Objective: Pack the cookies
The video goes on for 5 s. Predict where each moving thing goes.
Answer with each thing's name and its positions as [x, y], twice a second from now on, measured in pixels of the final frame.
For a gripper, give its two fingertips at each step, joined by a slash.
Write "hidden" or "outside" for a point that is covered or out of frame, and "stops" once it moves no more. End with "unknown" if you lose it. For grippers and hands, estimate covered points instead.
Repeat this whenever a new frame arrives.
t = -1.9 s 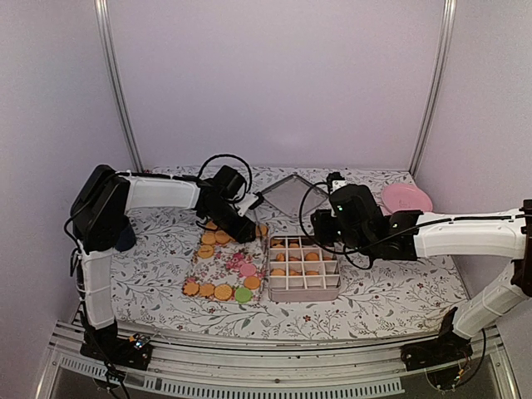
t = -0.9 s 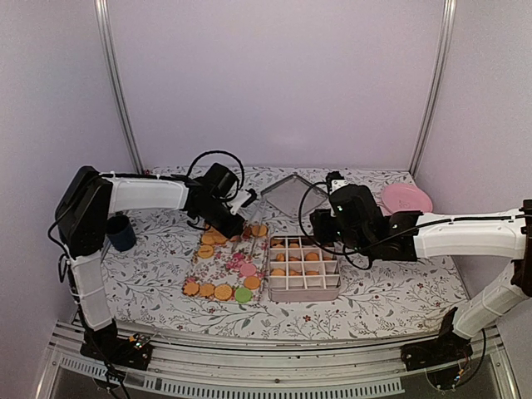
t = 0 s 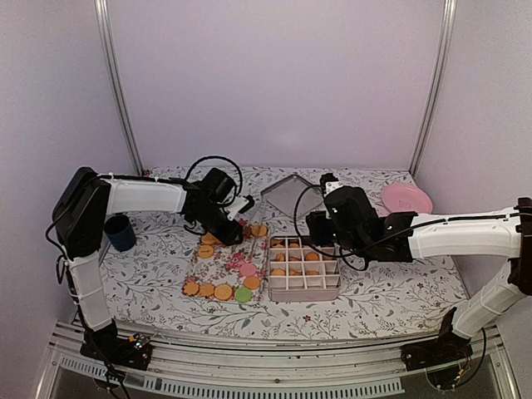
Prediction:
white-handled metal tongs: [255, 223] [256, 224] [261, 226] [266, 227] [268, 197] [266, 183] [264, 189] [262, 195] [261, 199] [254, 222] [249, 233]
robot's left gripper: [233, 236]/[241, 242] [235, 239]/[239, 242] [235, 247]/[239, 251] [239, 248]/[239, 248] [243, 226]/[243, 226] [244, 212]/[244, 212] [241, 224]/[241, 224] [240, 226]/[240, 226] [240, 223]/[238, 233] [199, 213]/[207, 228] [177, 212]/[190, 226]
robot's right gripper: [307, 219]/[324, 217] [306, 219]/[323, 217] [306, 217]/[323, 215] [306, 216]/[323, 214] [299, 208]/[330, 204] [287, 196]/[301, 184] [269, 186]/[279, 176] [269, 182]/[273, 178] [269, 185]/[272, 183] [260, 213]/[268, 209] [236, 229]/[248, 219]

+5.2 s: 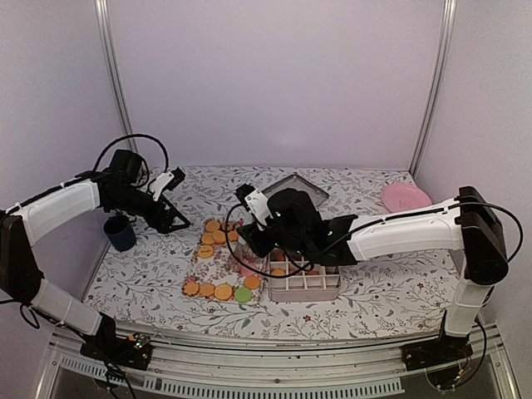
white-handled metal tongs: [247, 236] [247, 240] [246, 243] [244, 249] [244, 249] [246, 240] [289, 218] [317, 202] [262, 216] [245, 227] [249, 234]
robot's left gripper: [175, 211]/[188, 224] [175, 211]/[188, 224] [175, 211]/[188, 224] [174, 211]/[188, 224] [174, 210]/[187, 223] [171, 207]/[184, 220] [172, 207]/[185, 219] [177, 208]/[188, 219] [170, 210]/[182, 219] [161, 210]/[174, 221] [160, 211]/[173, 222]
robot's right gripper: [237, 231]/[251, 220] [239, 235]/[252, 225] [238, 240]/[252, 229] [234, 245]/[247, 232] [234, 244]/[244, 233] [238, 236]/[248, 227] [264, 195]/[275, 188] [312, 189]/[321, 184] [246, 207]/[254, 201] [229, 220]/[239, 211] [236, 231]/[246, 223]

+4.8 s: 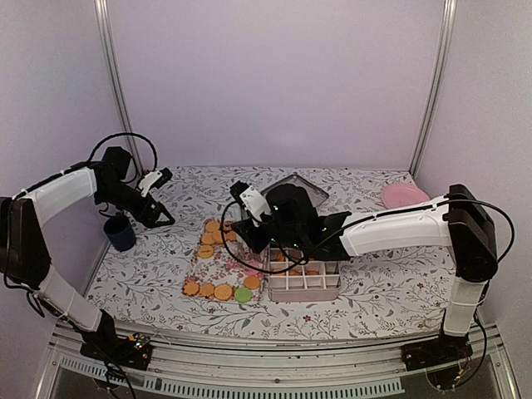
white-handled metal tongs: [247, 233] [251, 237] [251, 235] [256, 231] [264, 217] [302, 205] [335, 222] [337, 232] stops
pink round cookie: [251, 268] [253, 267] [253, 265] [257, 261] [262, 249] [294, 240] [327, 255] [332, 265] stops
robot's right gripper: [233, 226]/[242, 217] [235, 235]/[246, 226] [237, 228]/[244, 223] [243, 220]/[250, 215] [248, 216]/[253, 212] [289, 188]/[296, 185] [334, 216]/[340, 212] [328, 222]/[334, 218] [324, 226]/[332, 220] [323, 216]/[332, 210] [321, 223]/[330, 216]

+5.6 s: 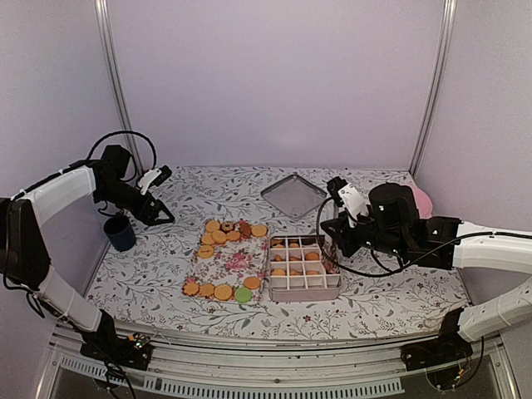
white-handled metal tongs: [332, 233] [338, 228] [340, 224] [334, 230] [334, 231] [335, 232] [337, 221] [339, 228] [340, 227] [341, 223] [339, 227]
robot's right gripper: [323, 225]/[329, 220] [328, 218]/[334, 213] [327, 217]/[337, 209] [322, 224]/[330, 217] [325, 222]/[330, 217] [326, 224]/[331, 219] [326, 216]/[333, 209] [330, 220]/[335, 216] [330, 223]/[335, 219] [331, 216]/[336, 212] [330, 220]/[334, 217]

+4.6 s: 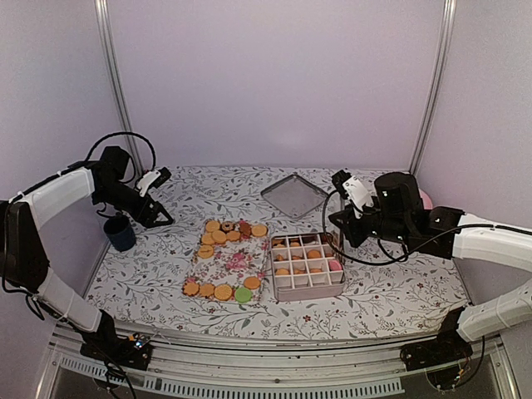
white-handled metal tongs: [341, 223] [338, 225] [322, 183] [276, 188] [231, 193] [220, 216] [208, 238] [206, 244] [204, 249] stops
robot's left gripper: [160, 212]/[172, 222] [160, 212]/[172, 222] [156, 211]/[170, 222] [140, 214]/[158, 227] [139, 218]/[157, 232] stops
robot's right gripper: [331, 217]/[336, 213] [330, 220]/[335, 216] [310, 168]/[316, 164] [226, 172]/[232, 166] [223, 188]/[229, 183] [222, 204]/[228, 198] [198, 237]/[204, 227] [197, 248]/[203, 237] [193, 249]/[199, 239] [192, 251]/[197, 242] [194, 246]/[197, 241]

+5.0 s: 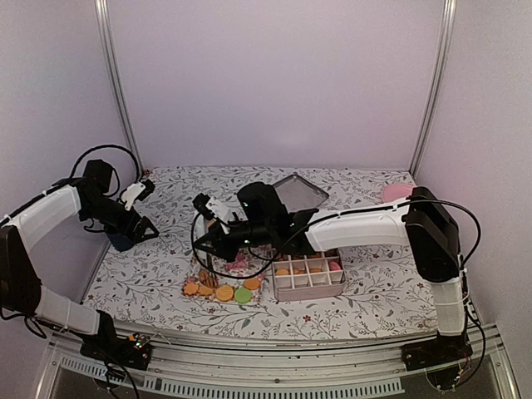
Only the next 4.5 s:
white-handled metal tongs: [205, 249] [205, 242] [203, 251] [202, 254] [204, 258] [203, 262] [201, 266] [200, 262] [204, 261] [205, 255]
orange scalloped cookie: [205, 290] [205, 292] [205, 293] [205, 293] [206, 293] [207, 293] [208, 293] [209, 291] [212, 288] [214, 282]
robot's right gripper: [195, 246]/[198, 241] [194, 227]/[197, 222] [192, 250]/[198, 239] [189, 253]/[195, 242] [194, 260]/[198, 249] [196, 261]/[200, 250] [191, 266]/[194, 255] [188, 260]/[192, 250] [191, 261]/[195, 249] [191, 256]/[194, 247]

